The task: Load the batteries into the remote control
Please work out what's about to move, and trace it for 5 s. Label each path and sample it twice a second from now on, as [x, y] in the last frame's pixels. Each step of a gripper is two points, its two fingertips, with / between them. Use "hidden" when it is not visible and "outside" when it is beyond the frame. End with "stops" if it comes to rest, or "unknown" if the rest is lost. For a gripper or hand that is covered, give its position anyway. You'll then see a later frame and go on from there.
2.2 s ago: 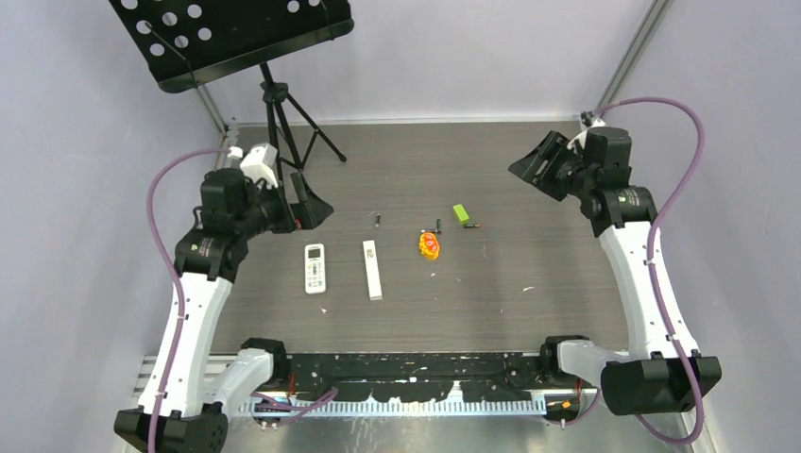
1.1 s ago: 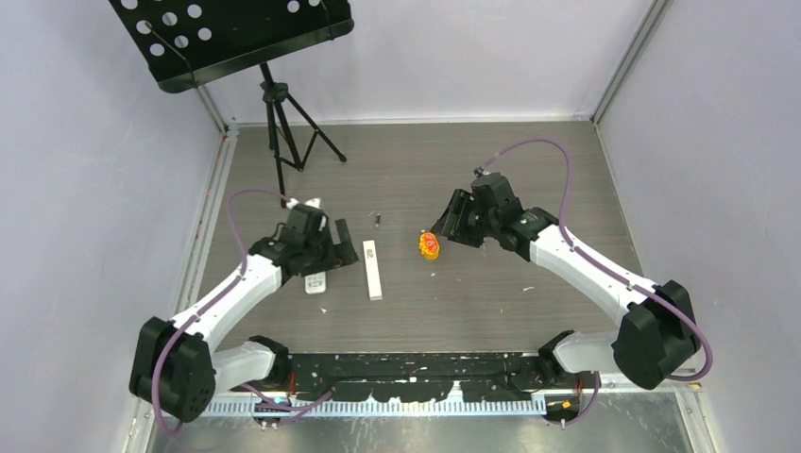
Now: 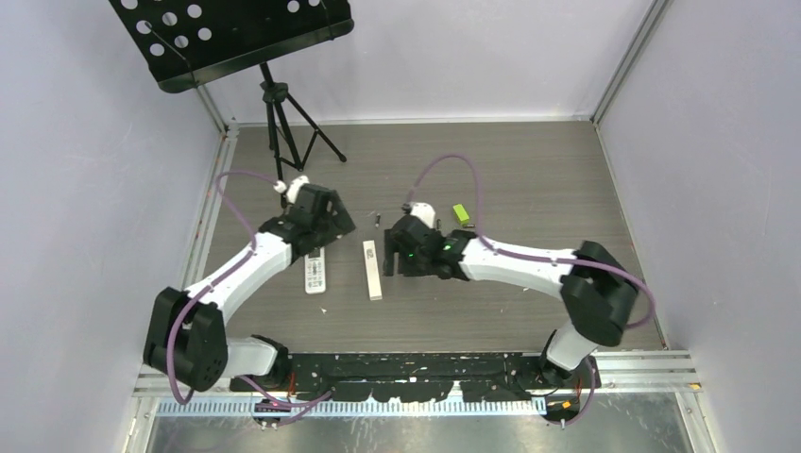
long white remote control: [372, 270] [373, 269] [395, 244] [417, 219] [416, 232] [413, 252] [411, 258] stops
white battery cover: [372, 270] [373, 269] [395, 244] [417, 219] [416, 232] [413, 252] [411, 258] stops
robot's left gripper: [320, 241]/[351, 225] [297, 245]/[326, 224] [301, 248]/[330, 228] [322, 208]/[349, 195] [375, 202]/[382, 214] [396, 234]/[394, 249] [402, 245]/[400, 254] [402, 244]/[400, 254] [401, 249]/[399, 262] [400, 247]/[399, 259] [401, 247]/[400, 256]
robot's right gripper: [386, 267]/[415, 266] [366, 271]/[387, 266] [377, 272]/[388, 268] [413, 219]/[424, 217] [412, 238]/[418, 233] [410, 259]/[413, 253] [407, 267]/[409, 261] stops

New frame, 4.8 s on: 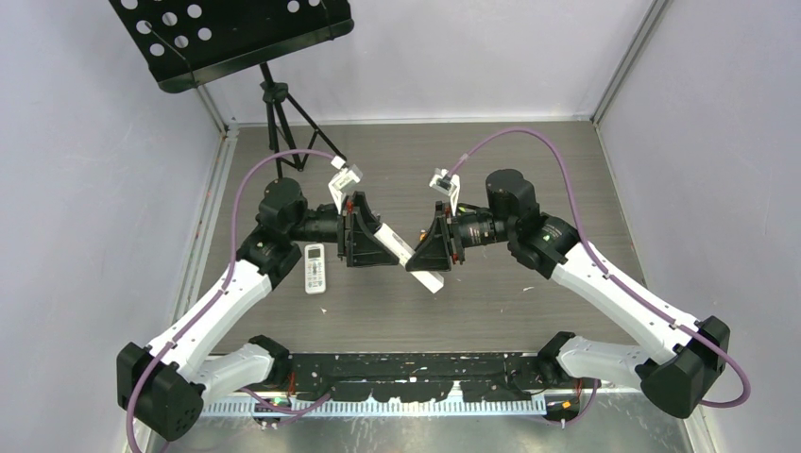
long white remote control: [408, 257] [409, 256] [409, 255] [400, 199] [392, 169] [394, 167] [395, 166] [390, 160] [387, 157] [393, 167] [396, 172]
white battery cover: [408, 257] [409, 256] [409, 255] [401, 200] [393, 169] [395, 167] [396, 166] [391, 160] [389, 157] [394, 167] [398, 172]
robot's left gripper: [400, 246]/[399, 259] [402, 246]/[401, 255] [404, 246]/[403, 252] [393, 189]/[395, 200] [381, 158]/[382, 168] [381, 152]/[380, 164] [383, 154]/[383, 165] [375, 144]/[376, 155] [377, 147]/[376, 158] [382, 157]/[382, 166] [386, 163]/[386, 172]
robot's right gripper: [407, 265]/[409, 258] [407, 266]/[408, 258] [406, 265]/[410, 255] [419, 188]/[428, 194] [415, 157]/[405, 175] [413, 161]/[407, 167] [420, 163]/[414, 168] [429, 159]/[411, 171] [401, 163]/[394, 170] [408, 173]/[401, 179] [414, 178]/[407, 185]

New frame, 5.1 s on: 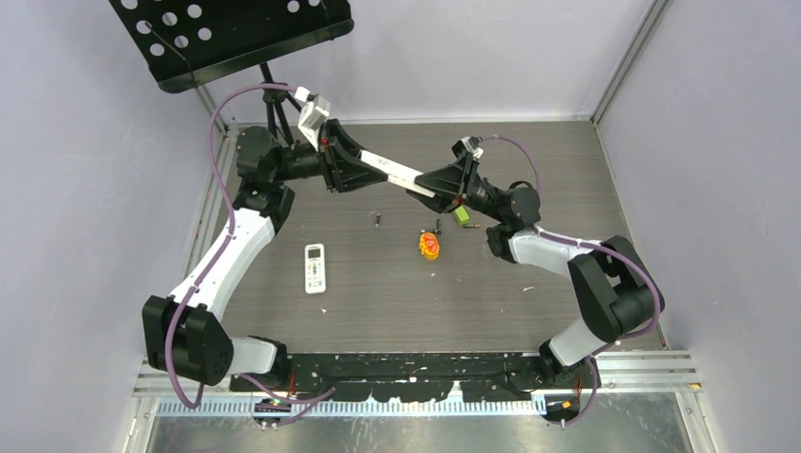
long white remote control: [397, 173] [382, 154] [383, 165] [384, 168] [383, 171] [382, 173] [382, 178] [382, 194] [382, 212] [383, 216] [378, 211]
white battery cover: [398, 173] [386, 154] [387, 166] [388, 167] [389, 166] [387, 173] [378, 206] stops
small black battery: [378, 222] [378, 222] [378, 222] [378, 222] [378, 222] [376, 219] [369, 206] [369, 206] hidden hidden hidden
robot's left gripper: [385, 162]/[386, 171] [369, 145]/[371, 156] [372, 156]/[373, 167] [374, 161]/[375, 170] [374, 163]/[375, 173] [374, 164]/[375, 173] [374, 170]/[376, 179] [378, 182]/[378, 191] [382, 198]/[380, 209] [384, 198]/[382, 208] [373, 176]/[384, 180]
robot's right gripper: [416, 178]/[409, 186] [431, 169]/[422, 182] [430, 162]/[424, 175] [421, 179]/[421, 182] [421, 179]/[421, 182] [419, 181]/[419, 190] [419, 184]/[424, 197] [397, 217]/[409, 207] [389, 230]/[398, 211] [383, 235]/[386, 224] [385, 217]/[392, 209]

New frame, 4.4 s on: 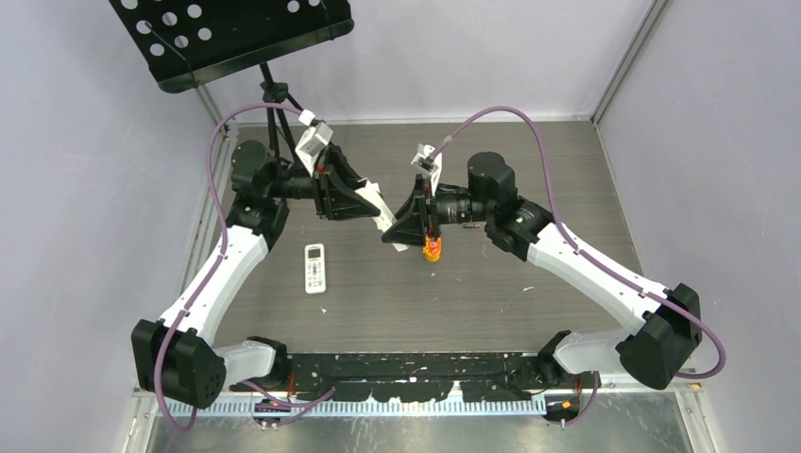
black and copper battery: [471, 226] hidden hidden hidden hidden hidden [471, 226] [471, 226] [470, 228] [468, 235] [478, 252]
robot's left gripper: [383, 200]/[381, 210] [378, 176]/[386, 187] [370, 181]/[380, 172] [370, 193]/[376, 186] [372, 196]/[377, 194] [365, 208]/[371, 207] [388, 215]/[391, 217] stops
robot's right gripper: [383, 235]/[386, 225] [385, 217]/[391, 209] [378, 224]/[388, 216] [377, 218]/[388, 212] [369, 220]/[395, 209] [449, 212]/[469, 218] [479, 216]/[490, 227] [479, 220]/[484, 228] [473, 221]/[479, 228] [473, 228]/[476, 230] [482, 249]/[487, 251]

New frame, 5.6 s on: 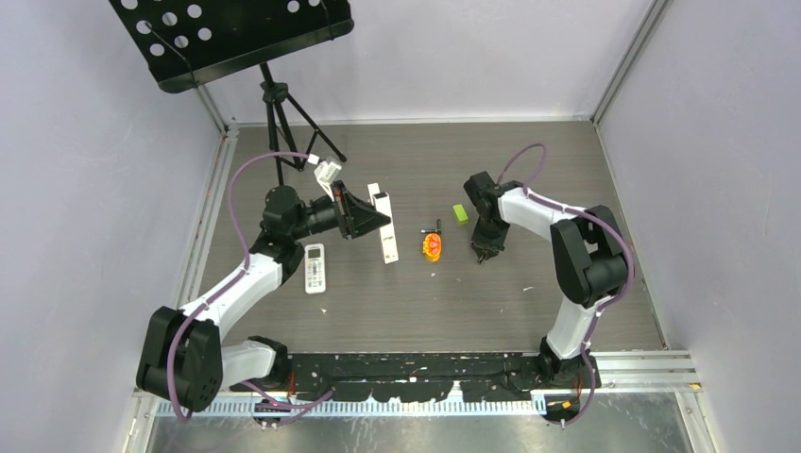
long white remote control: [387, 228] [389, 223] [393, 213] [396, 207] [396, 206] [396, 204] [395, 198] [390, 176] stops
black and copper battery: [482, 257] [455, 242] [419, 228] [407, 225] hidden hidden hidden [398, 189] [394, 183] hidden hidden
robot's left gripper: [386, 213]/[389, 217] [388, 208]/[391, 211] [392, 197]/[394, 197] [394, 191]/[396, 191] [395, 193]/[396, 191] [396, 192]/[397, 190] [395, 186]/[396, 184] [385, 161]/[386, 159] stops
robot's right gripper: [482, 255]/[488, 257] [460, 239]/[462, 239] [421, 210]/[423, 210] [404, 212]/[405, 212] [397, 217]/[400, 216] [393, 220]/[404, 216] [397, 209]/[426, 207] [405, 204]/[429, 220] [391, 183]/[406, 204] [387, 172]/[400, 193] [387, 175]/[396, 189]

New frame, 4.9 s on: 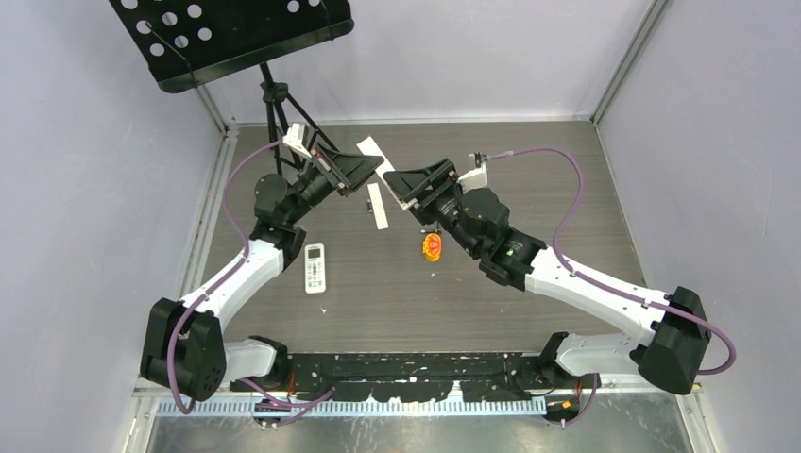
long white remote control: [387, 173] [384, 172] [377, 182] [359, 211] [362, 215] [364, 216] stops
black and copper battery: hidden hidden [384, 197] [366, 226] [367, 230] stops
small black battery: [439, 225] [439, 225] [439, 225] hidden hidden hidden [439, 229] [440, 229] [440, 228] [446, 228] [429, 208]
robot's left gripper: [383, 161]/[383, 158] [382, 160]/[381, 156] [369, 169]/[370, 166] [353, 200]/[357, 197] [357, 203]/[361, 201] [359, 202]/[363, 201] [359, 202]/[363, 201] [359, 202]/[363, 201] [360, 203]/[363, 202] stops
robot's right gripper: [386, 174]/[397, 189] [387, 178]/[394, 188] [411, 179]/[429, 194] [428, 228]/[450, 232] [427, 227]/[436, 227] [434, 244]/[441, 244] [431, 230]/[448, 232] [440, 224]/[449, 225] [440, 226]/[445, 226] [449, 225]/[450, 225] [428, 202]/[429, 202]

